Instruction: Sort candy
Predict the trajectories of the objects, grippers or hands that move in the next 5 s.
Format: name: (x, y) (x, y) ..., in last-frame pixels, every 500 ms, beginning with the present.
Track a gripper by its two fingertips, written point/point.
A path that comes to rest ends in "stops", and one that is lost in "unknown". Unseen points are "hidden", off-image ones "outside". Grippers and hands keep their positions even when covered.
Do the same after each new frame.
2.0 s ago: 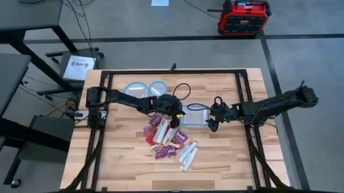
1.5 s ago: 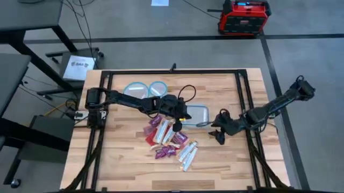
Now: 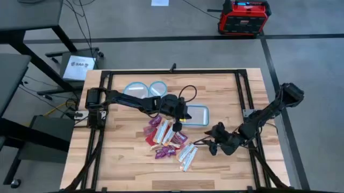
clear rectangular container: (194, 117) (194, 117) (194, 117) (194, 117) (193, 117) (186, 125) (180, 132) (181, 132) (182, 128) (181, 126) (180, 125)
blue-rimmed rectangular lid: (195, 115) (195, 115) (195, 115) (195, 115) (193, 115) (187, 123) (181, 131) (182, 131) (182, 125) (181, 124) (180, 123)
white and orange candy bar: (170, 133) (170, 133) (170, 133) (170, 133) (170, 133) (167, 135) (164, 136) stops
purple candy packet: (180, 138) (180, 138) (180, 138) (180, 138) (180, 138) (178, 139) (177, 140) (177, 141) (175, 141) stops
left gripper: (188, 120)/(192, 117) (189, 119)/(192, 117) (190, 119)/(194, 117) (194, 119)/(198, 118) (194, 125)/(197, 124) (195, 122)/(198, 121) (195, 119)/(198, 118) (185, 129)/(188, 128) stops
right gripper: (202, 141)/(204, 133) (202, 140)/(205, 132) (202, 138)/(204, 130) (197, 136)/(200, 128) (197, 132)/(201, 127) (195, 134)/(198, 128) (193, 136)/(195, 130) (193, 138)/(195, 131) (191, 142)/(193, 135) (194, 144)/(194, 138) (196, 144)/(195, 138)

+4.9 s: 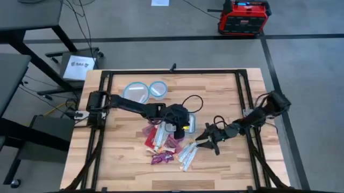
clear rectangular container: (180, 124) (180, 125) (180, 125) (180, 125) (182, 124) (184, 124) (184, 123) (185, 123) (189, 122) (192, 118) (194, 114)
blue-rimmed rectangular lid: (180, 123) (180, 123) (180, 123) (180, 123) (182, 123) (184, 122) (184, 122) (185, 121) (190, 120) (192, 116) (195, 112)
left gripper: (186, 129)/(189, 127) (179, 127)/(182, 125) (167, 126)/(170, 124) (159, 129)/(162, 127) (163, 130)/(166, 128) (165, 128)/(169, 126) (164, 129)/(167, 127) (163, 128)/(166, 126) (171, 126)/(174, 124) (177, 121)/(181, 119) (183, 116)/(187, 113)
right gripper: (196, 146)/(195, 140) (195, 135)/(194, 128) (189, 124)/(189, 117) (189, 124)/(189, 117) (190, 122)/(191, 116) (193, 122)/(194, 115) (195, 122)/(196, 116) (194, 120)/(195, 114) (192, 125)/(193, 118) (198, 120)/(200, 113) (204, 115)/(207, 108)

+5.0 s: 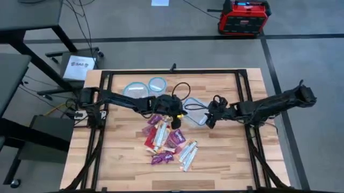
left gripper: (183, 116)/(187, 113) (182, 114)/(185, 110) (182, 111)/(186, 108) (189, 116)/(193, 114) (191, 120)/(195, 118) (191, 120)/(195, 118) (192, 119)/(196, 117) (193, 120)/(197, 118) (194, 121)/(197, 119) (194, 122)/(198, 120) (185, 120)/(188, 118)
right gripper: (204, 115)/(207, 108) (200, 119)/(203, 114) (204, 121)/(206, 115) (206, 128)/(209, 121) (207, 131)/(210, 125) (207, 131)/(210, 125) (205, 132)/(204, 127) (200, 133)/(200, 128) (198, 137)/(200, 129) (200, 142)/(199, 133) (194, 137)/(194, 127)

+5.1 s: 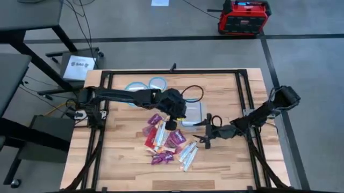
clear rectangular container: (191, 114) (191, 114) (190, 114) (190, 114) (190, 114) (190, 113) (191, 116) (192, 119) (193, 122) (194, 126) (194, 127)
blue-rimmed rectangular lid: (191, 112) (191, 112) (190, 112) (190, 112) (190, 111) (190, 111) (194, 110) (197, 110) (201, 109) (215, 106) (216, 107)
left gripper: (183, 120)/(186, 117) (178, 126)/(182, 123) (174, 132)/(177, 129) (173, 133)/(176, 130) (173, 133)/(176, 130) (173, 132)/(176, 130) (171, 131)/(174, 128) (169, 129)/(173, 127) (168, 127)/(171, 125) (166, 122)/(170, 120) (166, 121)/(169, 119)
right gripper: (193, 135)/(192, 125) (191, 134)/(191, 125) (190, 132)/(190, 125) (189, 130)/(190, 125) (189, 129)/(190, 125) (189, 127)/(190, 125) (194, 122)/(195, 120) (200, 117)/(200, 115) (205, 112)/(205, 109) (216, 100)/(217, 98) (220, 94)/(221, 92)

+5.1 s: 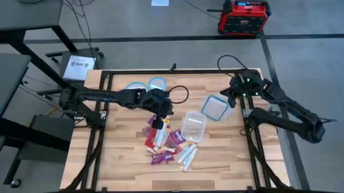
clear rectangular container: (193, 127) (193, 127) (193, 127) (193, 127) (196, 124) (202, 120) (215, 106) stops
right gripper: (220, 93)/(221, 91) (223, 88)/(228, 81) (213, 100)/(217, 94) (203, 111)/(207, 107) (203, 113)/(206, 110) (208, 108)/(211, 106) (222, 97)/(224, 95) (215, 106)/(218, 103) (208, 118)/(211, 113) (202, 125)/(204, 122) (202, 122)/(204, 119)

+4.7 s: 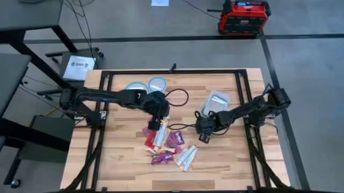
clear rectangular container: (216, 105) (216, 105) (219, 100) (222, 96) (223, 94) stops
blue-rimmed rectangular lid: (216, 108) (216, 108) (218, 103) (221, 98) (223, 96) stops
small round container with blue-rimmed lid: (157, 86) (157, 86) (157, 86) (157, 86) (157, 86) (157, 86) (157, 86) (157, 86) (157, 86) (161, 86) (161, 95)
left gripper: (163, 122)/(167, 120) (163, 122)/(167, 120) (163, 122)/(167, 120) (163, 122)/(167, 120) (163, 122)/(167, 120) (164, 122)/(167, 120) (164, 119)/(168, 115) (162, 104)/(165, 97) (160, 88)/(162, 78) (163, 88)/(166, 78) (166, 97)/(169, 88)
right gripper: (201, 123)/(203, 121) (203, 121)/(205, 118) (206, 113)/(208, 111) (208, 108)/(210, 105) (208, 108)/(210, 105) (205, 116)/(207, 111) (200, 119)/(202, 111) (195, 114)/(198, 106) (191, 109)/(193, 100) (188, 116)/(190, 107) (189, 115)/(191, 106)

